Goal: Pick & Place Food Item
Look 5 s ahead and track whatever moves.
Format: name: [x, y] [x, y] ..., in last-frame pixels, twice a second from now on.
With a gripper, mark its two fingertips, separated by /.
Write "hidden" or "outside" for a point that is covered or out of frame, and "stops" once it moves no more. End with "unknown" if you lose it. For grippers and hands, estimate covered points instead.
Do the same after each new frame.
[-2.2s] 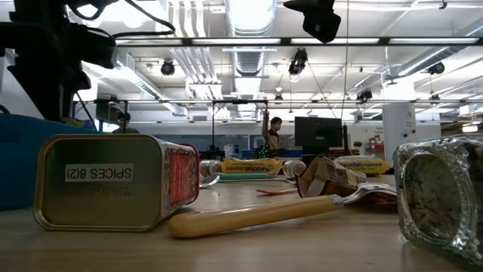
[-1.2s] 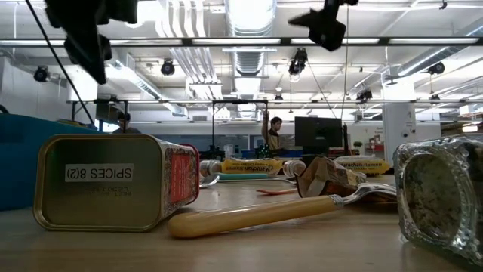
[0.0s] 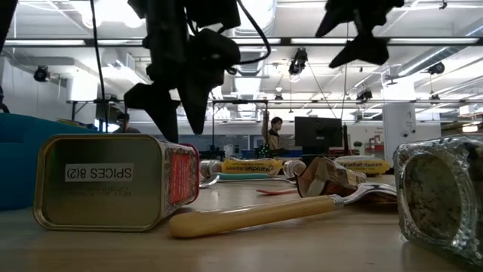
grey-handled spoon: [181, 185] [181, 185] [181, 185] [187, 186] [198, 174] [202, 189] [217, 187] [217, 187] [217, 187] [227, 187] [241, 186]
robot's left gripper: [173, 144]/[196, 134] [156, 154]/[176, 145] [134, 185]/[150, 183] [151, 195]/[158, 195] [159, 180]/[159, 180] [178, 168]/[181, 167] [201, 167]/[226, 158] [205, 187]/[231, 179] [200, 189]/[220, 184] [218, 185]/[237, 179] [218, 186]/[235, 180]
robot's right gripper: [315, 39]/[328, 67] [336, 10]/[346, 38] [333, 14]/[344, 42] [334, 12]/[344, 41] stops

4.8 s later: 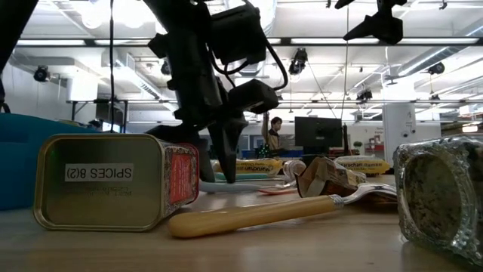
grey-handled spoon: [241, 187] [241, 186] [241, 183] [244, 179] [237, 159] [216, 114] [182, 111] [145, 118] hidden hidden hidden
robot's left gripper: [213, 187]/[231, 181] [214, 186]/[229, 179] [195, 189]/[208, 187] [193, 190]/[195, 190] [196, 174]/[198, 173] [184, 114]/[185, 113] [135, 101]/[135, 101] [113, 131]/[114, 132] [111, 138]/[112, 138] [113, 147]/[112, 147] [113, 147]/[113, 147]
robot's right gripper: [335, 10]/[343, 39] [336, 10]/[344, 39] [336, 10]/[344, 39] [336, 10]/[343, 39] [336, 10]/[343, 39] [336, 10]/[343, 39] [335, 9]/[343, 39] [335, 9]/[343, 38] [331, 2]/[339, 33] stops

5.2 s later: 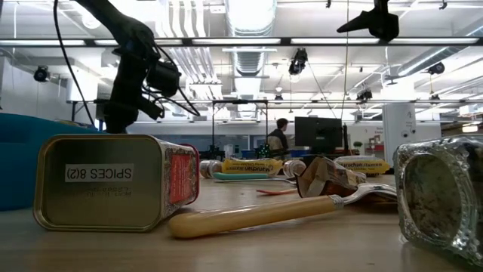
robot's left gripper: [113, 147]/[113, 148] [113, 147]/[113, 148] [114, 151]/[115, 151] [118, 157]/[119, 157] [118, 167]/[119, 167] [120, 167]/[121, 168] [116, 167]/[118, 168] [119, 155]/[123, 156] [133, 94]/[137, 89] [131, 64]/[131, 52] [157, 44]/[162, 29]
robot's right gripper: outside/[337, 31] outside/[337, 31] outside/[336, 30] outside/[333, 26] outside/[333, 25] outside/[333, 25] outside/[333, 25] outside/[333, 25] outside/[333, 25] outside/[329, 31] [304, 47]/[315, 72]

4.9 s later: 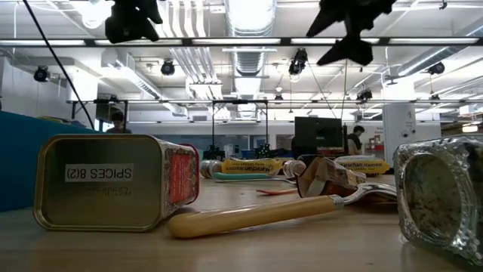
metal spoon: hidden hidden hidden hidden hidden hidden hidden hidden [353, 168] [344, 118] [320, 57]
robot's left gripper: [157, 41]/[161, 26] [167, 59]/[172, 44] [179, 49]/[184, 32] [185, 47]/[191, 31] [185, 48]/[188, 33] [183, 50]/[185, 36] [172, 57]/[173, 43] [166, 60]/[166, 46] [163, 60]/[163, 46] [174, 46]/[172, 30] [208, 48]/[216, 32]
robot's right gripper: [308, 37]/[318, 63] [321, 78]/[325, 99] [350, 96]/[346, 111] [330, 126]/[360, 135] [335, 158]/[370, 161] [332, 162]/[367, 164] [335, 173]/[370, 174] [348, 180]/[361, 180] [350, 181]/[351, 181] [339, 145]/[339, 145] [301, 45]/[301, 46]

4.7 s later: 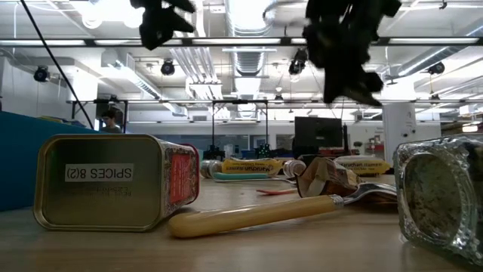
metal spoon: [337, 85] [308, 38] [297, 55] [275, 45] [273, 48] [268, 49] [263, 48] [257, 47] stops
robot's left gripper: [196, 30]/[197, 12] [218, 48]/[224, 31] [217, 47]/[222, 31] [219, 45]/[224, 28] [219, 50]/[229, 20] [222, 53]/[232, 22] [225, 47]/[231, 26] [226, 43]/[231, 27] [226, 42]/[231, 26] [227, 42]/[231, 29] [229, 37]/[229, 35]
robot's right gripper: [327, 107]/[327, 107] [299, 38]/[299, 38] [294, 59]/[294, 59] [273, 49]/[273, 49] [272, 51]/[272, 52] [262, 51]/[262, 51] [253, 48]/[253, 48] [252, 48]/[252, 49] [252, 50]/[252, 50] stops

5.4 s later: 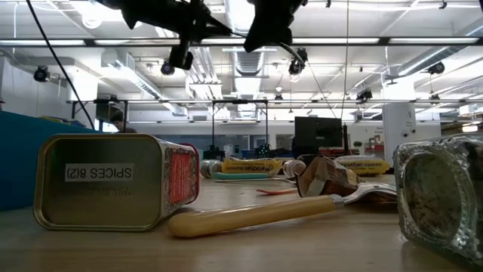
metal spoon: [258, 39] [226, 58] [165, 88] [155, 117] [150, 132] [148, 135] [146, 138] hidden hidden hidden hidden
robot's left gripper: [230, 34]/[230, 33] [205, 49]/[206, 48] [154, 77]/[154, 76] [150, 104]/[150, 104] [142, 123]/[142, 123] [139, 128]/[139, 127] [134, 131]/[135, 131] [129, 134]/[130, 134] [119, 140]/[120, 140] [129, 127]/[129, 127] [135, 135]/[135, 134]
robot's right gripper: [246, 48]/[247, 50] [250, 25]/[255, 35] [258, 10]/[262, 22] [265, 17]/[269, 28] [266, 15]/[270, 27] [266, 14]/[271, 26] [267, 15]/[272, 27] [269, 13]/[273, 26] [269, 11]/[273, 24] stops

